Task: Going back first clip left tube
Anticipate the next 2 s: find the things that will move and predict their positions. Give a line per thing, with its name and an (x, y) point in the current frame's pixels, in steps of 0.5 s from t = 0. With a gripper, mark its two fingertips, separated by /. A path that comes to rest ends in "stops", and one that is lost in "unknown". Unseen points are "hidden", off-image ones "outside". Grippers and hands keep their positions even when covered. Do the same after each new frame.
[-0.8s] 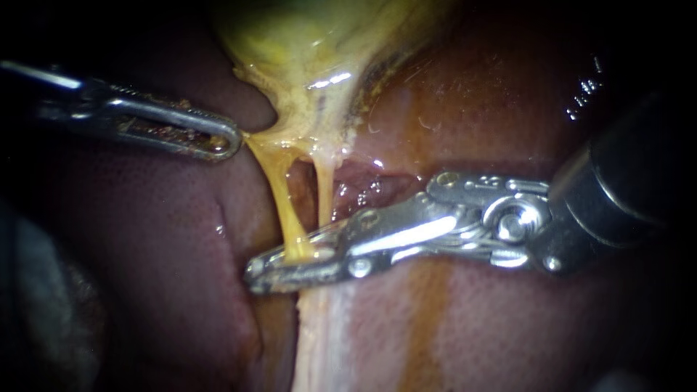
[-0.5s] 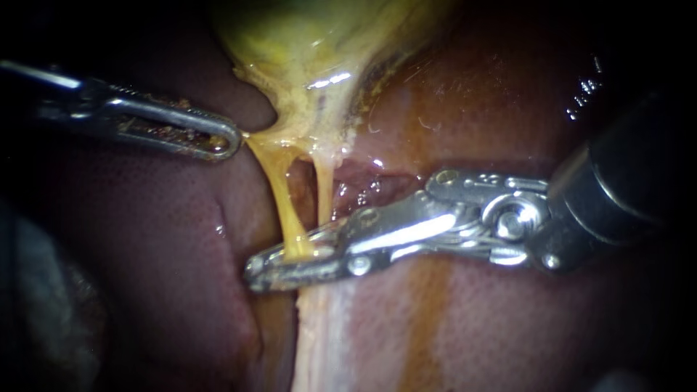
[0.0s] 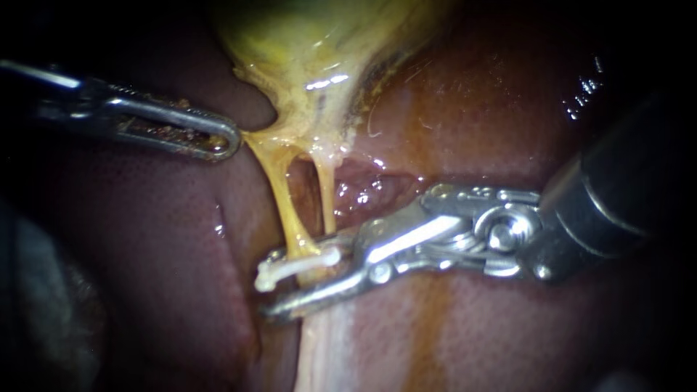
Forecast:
left gripper: (241, 137)/(239, 144) (241, 137)/(239, 144) (239, 137)/(237, 144) (239, 138)/(237, 144) (260, 147)/(257, 155)
right gripper: (260, 266)/(265, 314) (284, 203)/(271, 266) (339, 199)/(334, 271) (393, 194)/(394, 270) (423, 188)/(423, 263)

